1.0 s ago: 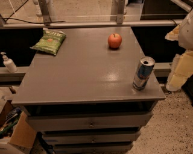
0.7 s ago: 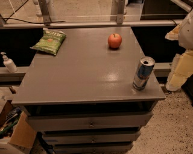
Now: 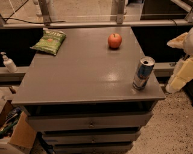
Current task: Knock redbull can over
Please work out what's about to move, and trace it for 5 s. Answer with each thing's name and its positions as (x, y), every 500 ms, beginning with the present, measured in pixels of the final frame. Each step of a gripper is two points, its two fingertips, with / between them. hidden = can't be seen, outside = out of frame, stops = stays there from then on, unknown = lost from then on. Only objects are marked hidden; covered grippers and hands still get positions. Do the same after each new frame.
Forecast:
Red Bull can: (144, 73) (144, 73) (144, 73) (144, 73) (144, 73) (144, 73) (144, 73) (142, 72) (128, 71) (118, 69) (108, 68)
robot gripper: (168, 44)/(169, 90) (170, 50)/(170, 89) (170, 53)/(171, 88) (169, 55)/(169, 90) (166, 55)/(166, 90) (161, 57)/(160, 90) (150, 59)/(150, 91) (138, 59)/(137, 89) (122, 58)/(119, 88) (111, 54)/(106, 84) (100, 51)/(93, 79)

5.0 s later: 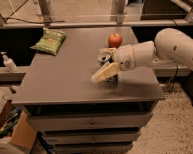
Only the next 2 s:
Red Bull can: (108, 68) (91, 74) (76, 80) (75, 85) (75, 84)
robot gripper: (100, 51)/(93, 79) (97, 47)/(88, 76) (99, 45)/(90, 73) (110, 42)/(102, 71) (126, 38)/(120, 67)

